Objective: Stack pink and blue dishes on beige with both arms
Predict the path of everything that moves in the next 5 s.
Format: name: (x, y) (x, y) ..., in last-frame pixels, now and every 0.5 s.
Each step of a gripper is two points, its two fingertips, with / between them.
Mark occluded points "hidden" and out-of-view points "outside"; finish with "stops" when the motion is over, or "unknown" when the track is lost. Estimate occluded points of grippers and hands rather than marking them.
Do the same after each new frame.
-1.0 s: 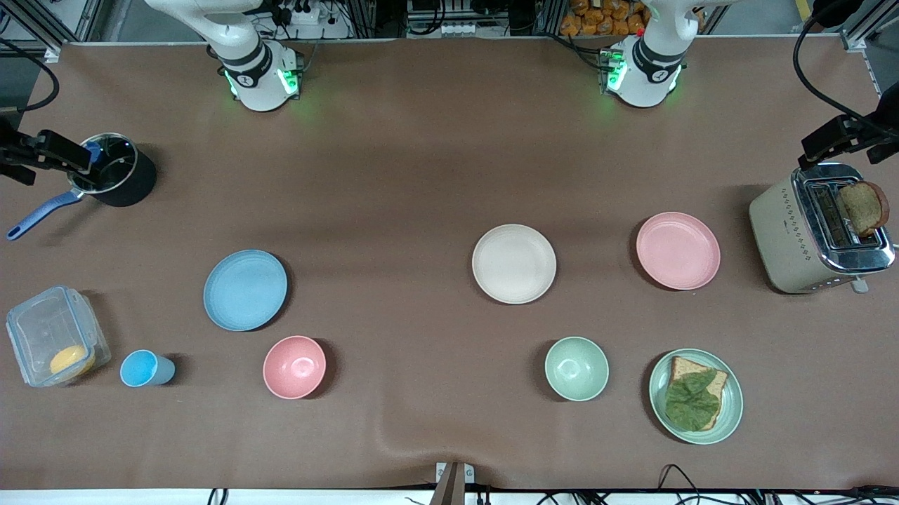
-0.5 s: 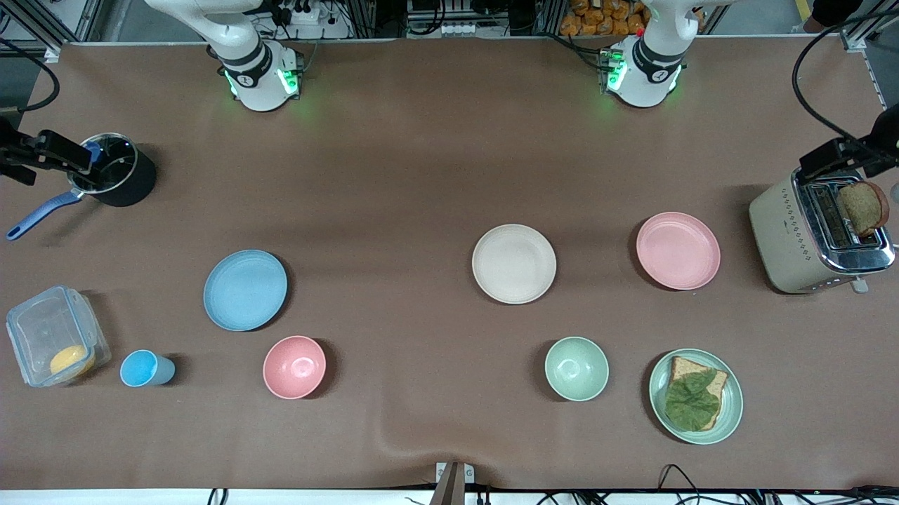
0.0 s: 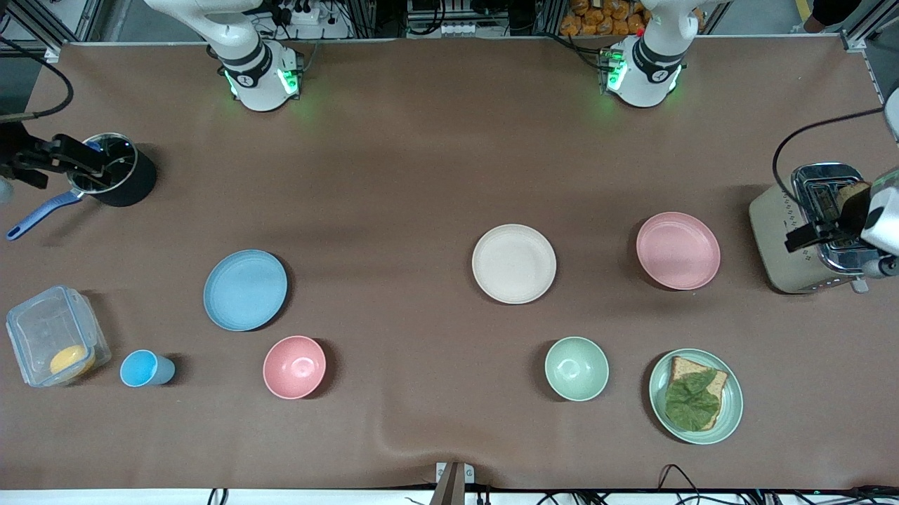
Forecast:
pink plate: (677, 251) (677, 251) (677, 251) (677, 251) (676, 252) (646, 276) (566, 267) (522, 267) (515, 263) stops
blue plate: (246, 290) (246, 290) (246, 290) (246, 290) (246, 290) (246, 290) (246, 290) (247, 293) (242, 298) (250, 292) (276, 282)
robot's left gripper: (789, 247)/(839, 237) (750, 256)/(785, 244) (722, 261)/(754, 249) (707, 261)/(736, 250) (705, 260)/(718, 254) (687, 264)/(689, 263) (611, 252)/(612, 252) (555, 250)/(557, 250) (552, 249)/(553, 248) (550, 248)/(556, 246) (599, 275)/(631, 263)
robot's right gripper: (51, 184)/(108, 181) (102, 209)/(155, 203) (144, 243)/(193, 238) (166, 285)/(210, 278) (174, 296)/(213, 292) (189, 288)/(223, 287) (202, 293)/(223, 292) (211, 295)/(214, 294) (203, 303)/(206, 302) (197, 299)/(199, 298) (231, 290)/(233, 289)

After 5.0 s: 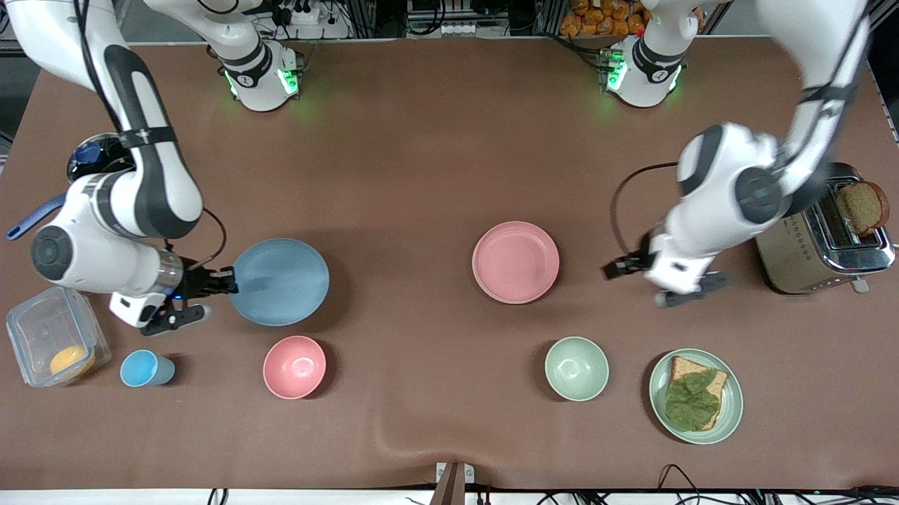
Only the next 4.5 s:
blue plate: (278, 282) (354, 271) (438, 255) (498, 259) (505, 264) stops
robot's left gripper: (611, 276)/(646, 263) (748, 253)/(800, 239) (763, 228)/(818, 214) (785, 205)/(845, 195) (776, 196)/(837, 188) (763, 178)/(826, 171) (776, 171)/(838, 162) (777, 171)/(839, 162) (764, 165)/(823, 156) (761, 167)/(819, 158)
robot's right gripper: (235, 289)/(237, 289) (311, 271)/(313, 270) (397, 244)/(399, 244) (462, 240)/(464, 240) (465, 241)/(476, 245) (393, 259)/(430, 268) (246, 297)/(286, 293) (151, 271)/(197, 260) (79, 214)/(130, 208) (78, 196)/(129, 192)

